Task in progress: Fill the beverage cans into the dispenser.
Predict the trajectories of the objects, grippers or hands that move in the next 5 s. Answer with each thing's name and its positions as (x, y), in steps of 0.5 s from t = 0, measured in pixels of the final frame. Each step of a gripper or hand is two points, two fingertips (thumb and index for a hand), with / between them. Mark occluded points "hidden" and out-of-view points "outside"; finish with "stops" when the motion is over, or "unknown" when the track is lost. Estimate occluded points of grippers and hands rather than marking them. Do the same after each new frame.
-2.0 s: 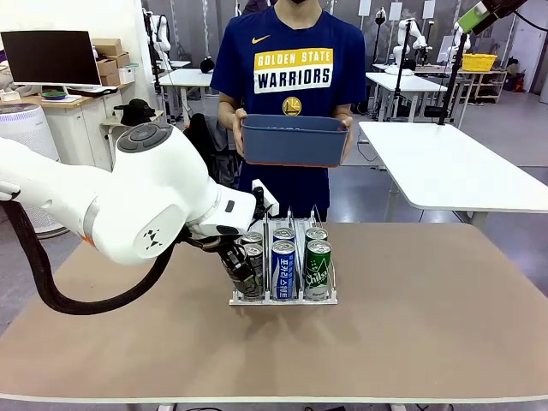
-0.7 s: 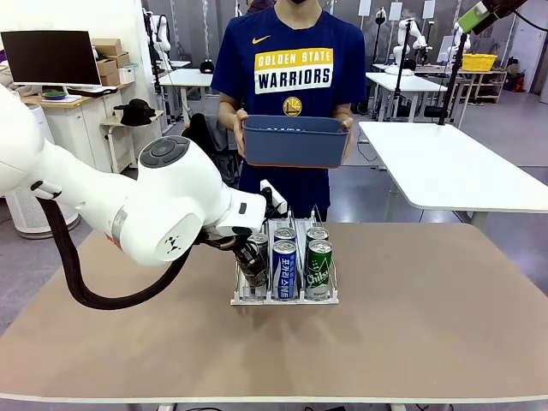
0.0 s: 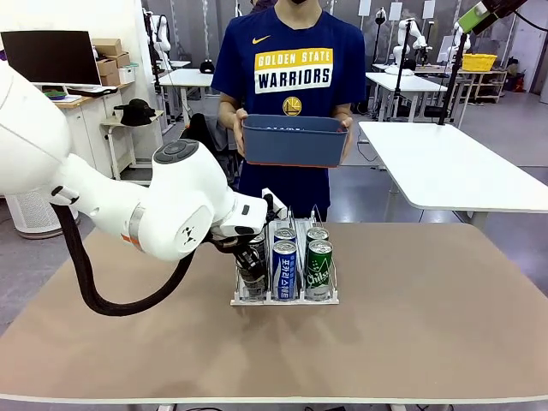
hand on the left: (245, 115)/(242, 148) (244, 114)/(242, 147) (244, 114)/(241, 147) (244, 114)/(242, 147) (245, 114)/(242, 147) (246, 115)/(243, 147) (245, 114)/(243, 147) (245, 114)/(242, 146) outside (263, 111)/(273, 121) (270, 115)/(281, 122)
robot's left gripper: (260, 279)/(249, 263) (259, 279)/(249, 264) (256, 280)/(244, 261) (257, 274)/(242, 249) (260, 254)/(244, 228) (260, 258)/(244, 232) (261, 257)/(245, 231) (261, 257)/(245, 231) (264, 225)/(246, 203) (208, 133)/(196, 115) (184, 59)/(169, 43)

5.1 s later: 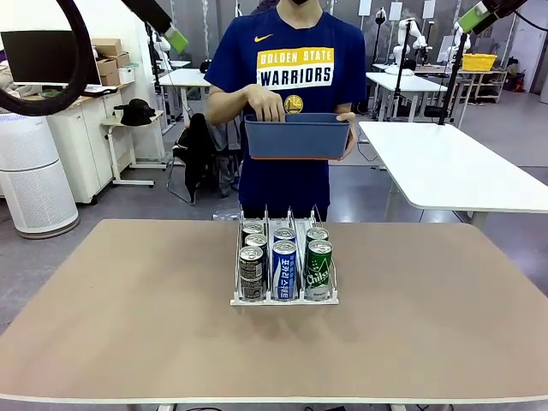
blue Pocari Sweat can: hidden hidden hidden (279, 99) (280, 97) (271, 85) (223, 67) (184, 82) (180, 85) (192, 90) (200, 92)
blue-gray plastic bin: (297, 136) (294, 134) (294, 133) (298, 134) (298, 135) (297, 134) (295, 134) (283, 138) (279, 141) (283, 144) (292, 144)
hand on the left: (272, 116)/(283, 122) (272, 114)/(282, 119) (270, 104)/(281, 112) (268, 89)/(278, 102) (268, 88)/(276, 99) (260, 81)/(266, 89) (234, 71)/(219, 76) (204, 84)/(178, 96) (201, 88)/(174, 100) (211, 92)/(186, 104) (217, 95)/(191, 104)
hand on the right: (337, 118)/(348, 147) (335, 117)/(345, 146) (334, 115)/(344, 145) (338, 116)/(348, 146) (338, 117)/(349, 147) (338, 118)/(348, 148) (336, 118)/(346, 148) (324, 121)/(334, 151) (320, 123)/(331, 153) (325, 124)/(337, 155) (334, 125)/(346, 154)
robot's left gripper: (182, 49)/(167, 33) (181, 43)/(166, 28) (182, 44)/(167, 29) (184, 30)/(167, 22) (180, 26)/(163, 16) (184, 18)/(167, 12) (183, 18)/(166, 12) (183, 18)/(166, 12) (191, 18)/(172, 8) (182, 23)/(163, 10) (170, 44)/(153, 25)

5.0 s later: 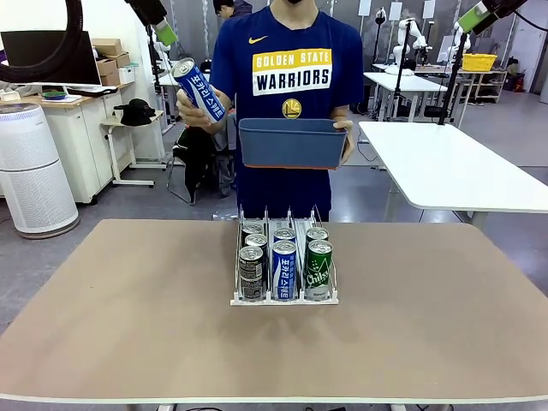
robot's left gripper: (170, 44)/(153, 25) (181, 57)/(162, 38) (187, 74)/(168, 57) (190, 78)/(170, 64) (189, 80)/(169, 63) (187, 83)/(167, 66) (186, 91)/(168, 76) (189, 93)/(172, 79) (191, 90)/(174, 75) (192, 90)/(181, 80) (192, 89)/(181, 80)

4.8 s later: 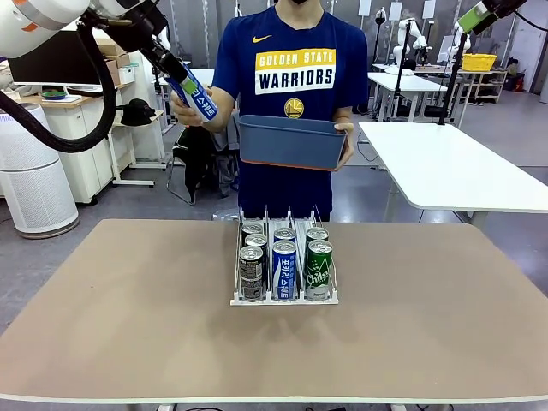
blue Pocari Sweat can: (190, 91) (190, 91) (189, 90) (190, 91) (190, 91) (190, 92) (190, 92) (190, 92) (192, 97) (198, 109) (206, 132)
blue-gray plastic bin: (292, 142) (293, 143) (292, 142) (293, 144) (292, 144) (290, 144) (284, 144) (280, 147) (286, 147) (295, 147) (294, 148)
hand on the left: (210, 92)/(183, 104) (209, 91)/(183, 104) (208, 91)/(183, 104) (210, 92)/(183, 104) (210, 92)/(183, 105) (209, 91)/(181, 111) (211, 92)/(167, 126) (206, 98)/(163, 129) (220, 110)/(196, 142) (241, 123)/(242, 157) (243, 124)/(242, 158)
hand on the right: (335, 127)/(345, 155) (335, 127)/(346, 156) (335, 126)/(345, 155) (335, 127)/(346, 156) (335, 126)/(346, 155) (332, 125)/(344, 155) (326, 127)/(337, 156) (323, 130)/(333, 158) (329, 129)/(338, 158) (338, 127)/(347, 157) (337, 129)/(346, 158)
robot's left gripper: (190, 88)/(186, 85) (191, 89)/(181, 80) (191, 88)/(180, 80) (192, 89)/(181, 80) (192, 89)/(181, 80) (192, 89)/(181, 81) (192, 90)/(181, 81) (192, 90)/(181, 81) (193, 91)/(182, 82) (203, 101)/(187, 95) (216, 132)/(196, 127)

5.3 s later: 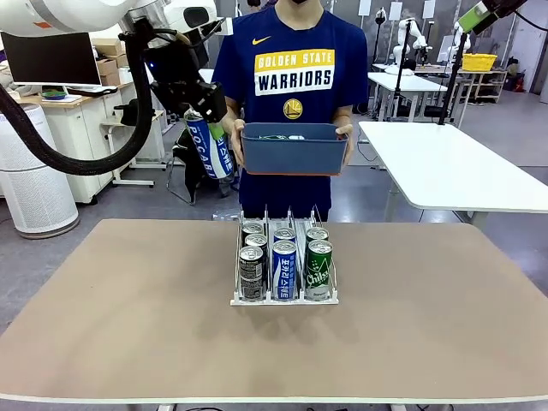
blue Pocari Sweat can: (209, 144) (212, 149) (233, 169) (276, 203) (291, 229) (289, 231) (295, 247) (290, 260) (284, 267) stops
robot's left gripper: (217, 136)/(197, 131) (216, 136)/(195, 131) (242, 162)/(217, 157) (295, 193)/(269, 188) (304, 223)/(279, 216) (304, 225)/(279, 217) (312, 246)/(287, 233) (307, 259)/(283, 245) (301, 265)/(277, 251) (295, 263)/(272, 248) (298, 268)/(275, 255)

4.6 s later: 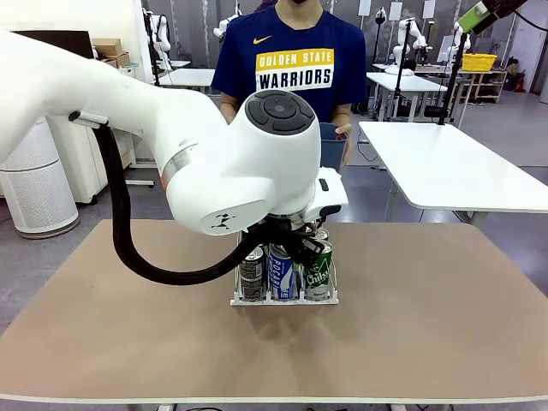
blue Pocari Sweat can: (283, 271) (283, 269) hidden hidden hidden hidden hidden (280, 254) stops
robot's left gripper: (296, 264)/(273, 250) (298, 267)/(275, 254) (299, 267)/(277, 255) (296, 257)/(274, 247) (296, 270)/(275, 260) (295, 271)/(274, 262) (298, 270)/(268, 258) (298, 257)/(262, 243) (304, 245)/(265, 230) stops

